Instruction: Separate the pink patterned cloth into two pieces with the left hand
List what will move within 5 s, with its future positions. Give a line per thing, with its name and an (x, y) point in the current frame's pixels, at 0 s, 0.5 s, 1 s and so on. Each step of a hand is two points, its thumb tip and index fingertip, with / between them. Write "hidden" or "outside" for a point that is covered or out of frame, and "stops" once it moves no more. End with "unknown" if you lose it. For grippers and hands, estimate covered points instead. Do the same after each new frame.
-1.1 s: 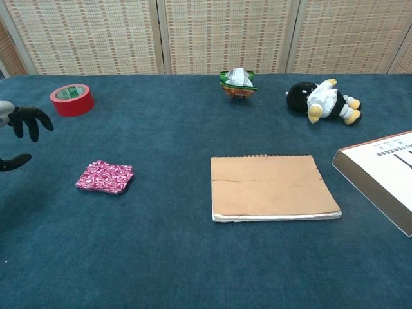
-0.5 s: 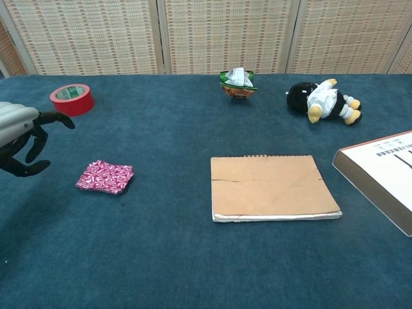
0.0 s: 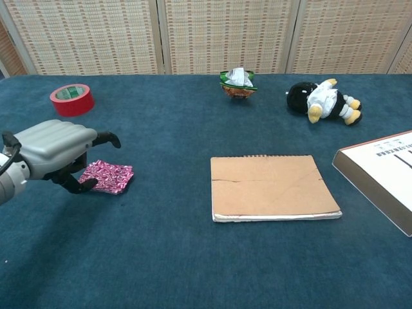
pink patterned cloth piece: (106, 176) (106, 176) (106, 176) (107, 176) (107, 176) (106, 175) (73, 160) (32, 153) (17, 160) (17, 166) hidden
left robot hand: (97, 181)/(120, 147) (104, 190)/(126, 156) (104, 192)/(124, 160) (104, 191)/(122, 163) (105, 191)/(121, 167) (103, 190)/(119, 166) (70, 175)/(87, 151) (29, 167)/(45, 145) (12, 173)/(31, 149) (15, 182)/(39, 151) (40, 187)/(66, 154)

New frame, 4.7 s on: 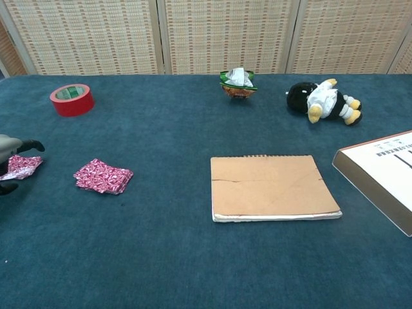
pink patterned cloth piece: (104, 176) (103, 176) (103, 175) (103, 176) (103, 176) (103, 176) (103, 177) (101, 176) (70, 174) (21, 183) (2, 194)
left robot hand: (17, 185)/(44, 151) (56, 188)/(80, 156) (81, 190)/(105, 159) (87, 190)/(110, 160) (92, 189)/(111, 163) (92, 189)/(109, 165) (94, 190)/(111, 167) (93, 189)/(110, 166) (59, 188)/(79, 164) (15, 195)/(25, 172) outside

